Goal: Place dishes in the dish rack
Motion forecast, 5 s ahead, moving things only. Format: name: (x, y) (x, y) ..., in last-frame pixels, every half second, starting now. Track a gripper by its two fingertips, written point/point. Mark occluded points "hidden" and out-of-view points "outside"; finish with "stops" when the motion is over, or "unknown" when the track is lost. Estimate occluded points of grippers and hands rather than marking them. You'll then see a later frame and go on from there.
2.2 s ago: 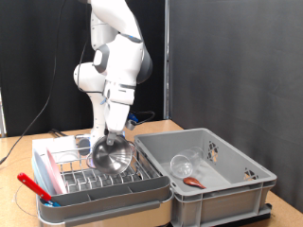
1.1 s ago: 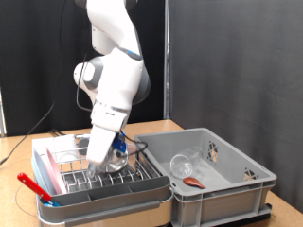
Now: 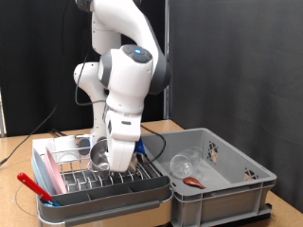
robot gripper: (115, 170)/(108, 154) (114, 154)/(106, 140) (114, 146)/(103, 130) (118, 138)/(101, 116) (120, 132)/(106, 115) (120, 136)/(108, 121) (119, 141)/(109, 127) (119, 145)/(110, 133) (120, 150)/(111, 136) (121, 154)/(113, 141) (122, 153)/(120, 148)

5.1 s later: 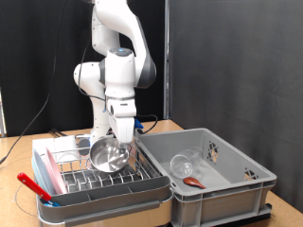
small steel pot: (109, 155) (103, 157) (100, 158) (100, 158) (100, 158) (100, 158) (100, 158) (99, 159) (93, 159) (89, 159) (88, 160)
robot gripper: (122, 153)/(121, 150) (104, 149)/(104, 146) (73, 155)/(76, 148) (61, 165)/(66, 152) (85, 160)/(84, 148) (116, 142)/(110, 133) (118, 148)/(113, 136) (108, 152)/(105, 141) (82, 155)/(84, 143) (46, 157)/(53, 146) (44, 161)/(51, 149)

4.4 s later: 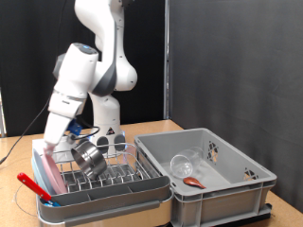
small steel pot: (89, 159) (88, 160) (86, 161) (84, 161) stops
robot gripper: (47, 157)/(54, 145) (45, 160)/(51, 148) (60, 159)/(64, 147) (80, 156)/(80, 144) (98, 152)/(94, 141) (109, 148)/(101, 137) (138, 135)/(121, 128) (153, 129)/(134, 123) (159, 131)/(161, 125) (166, 134)/(188, 126) (174, 137)/(202, 128)

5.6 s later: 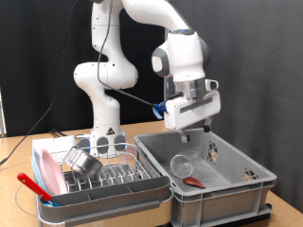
brown wooden spoon: (203, 189) (203, 189) (203, 189) (203, 189) (203, 189) (203, 189) (203, 189) (205, 190) (210, 191) (210, 170) (209, 149)
clear wine glass: (186, 163) (186, 163) (186, 163) (186, 163) (186, 163) (186, 163) (186, 163) (186, 163) (184, 161) (182, 159) (180, 157)
robot gripper: (186, 142)/(207, 131) (186, 139)/(207, 131) (186, 155)/(206, 146) (187, 174)/(206, 165) (188, 186)/(207, 177) (193, 193)/(210, 184) (196, 197)/(211, 187) (203, 192)/(207, 188) (204, 190)/(208, 187) (201, 168)/(206, 166) (198, 147)/(203, 145)

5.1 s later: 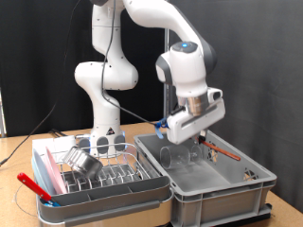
brown wooden spoon: (209, 145) (200, 139) (193, 130) (202, 118) (210, 108) (213, 103) (209, 103) (196, 103) (180, 99) (175, 102) (166, 110)
robot gripper: (198, 143)/(202, 140) (191, 136)/(195, 133) (185, 126)/(189, 123) (197, 115)/(201, 112) (207, 104)/(211, 102) (209, 97)/(213, 96) (206, 96)/(210, 96) (193, 94)/(197, 94) (178, 91)/(181, 91) (174, 93)/(177, 93) (164, 102)/(168, 103)

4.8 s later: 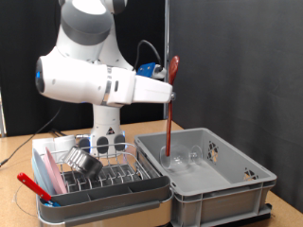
brown wooden spoon: (171, 104) (160, 123) (153, 148) (150, 164) (157, 171) (163, 174) (166, 174) stops
robot gripper: (170, 96)/(174, 96) (159, 115)/(162, 117) (152, 141)/(155, 144) (149, 159)/(152, 162) (148, 162)/(157, 172) (153, 152)/(166, 164) (161, 138)/(175, 145) (167, 117)/(183, 120) (170, 101)/(192, 97) (180, 98)/(207, 88) (190, 101)/(220, 87)

